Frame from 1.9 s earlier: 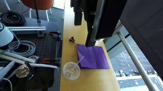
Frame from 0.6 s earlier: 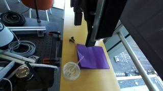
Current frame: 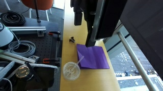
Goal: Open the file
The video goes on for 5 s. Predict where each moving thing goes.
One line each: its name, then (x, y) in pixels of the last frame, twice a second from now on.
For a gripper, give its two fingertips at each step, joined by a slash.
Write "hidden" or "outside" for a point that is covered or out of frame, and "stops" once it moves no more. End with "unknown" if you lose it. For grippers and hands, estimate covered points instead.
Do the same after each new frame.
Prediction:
purple file folder: (92, 57) (92, 57) (92, 57) (92, 57) (92, 57) (92, 57) (92, 57) (92, 57) (92, 56) (92, 56) (95, 59)
gripper: (89, 45)/(78, 26) (89, 45)/(78, 26) (94, 35)/(83, 21) (103, 45)/(94, 33) (100, 64)/(94, 51) (91, 73)/(89, 58) (92, 71)/(91, 58) (87, 68)/(87, 56) (84, 68)/(84, 57) (84, 66)/(84, 60) (94, 63)/(94, 63)

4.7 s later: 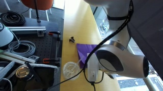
purple file folder: (92, 56) (96, 60) (103, 59) (103, 54) (100, 52) (96, 51) (95, 52) (94, 53) (95, 53) (95, 53) (93, 55)
gripper: (86, 65)/(85, 61) (99, 62)/(99, 61) (107, 50)/(107, 50) (100, 40)/(100, 39) (89, 33)/(89, 33) (83, 30)/(83, 30) (83, 30)/(83, 30) (82, 30)/(82, 30) (86, 30)/(85, 30) (91, 30)/(87, 28) (96, 28)/(91, 23)

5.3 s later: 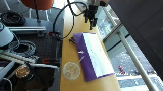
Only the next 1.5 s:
gripper: (91, 30)/(86, 23) (88, 31)/(83, 22) (101, 31)/(93, 20) (106, 29)/(96, 18)

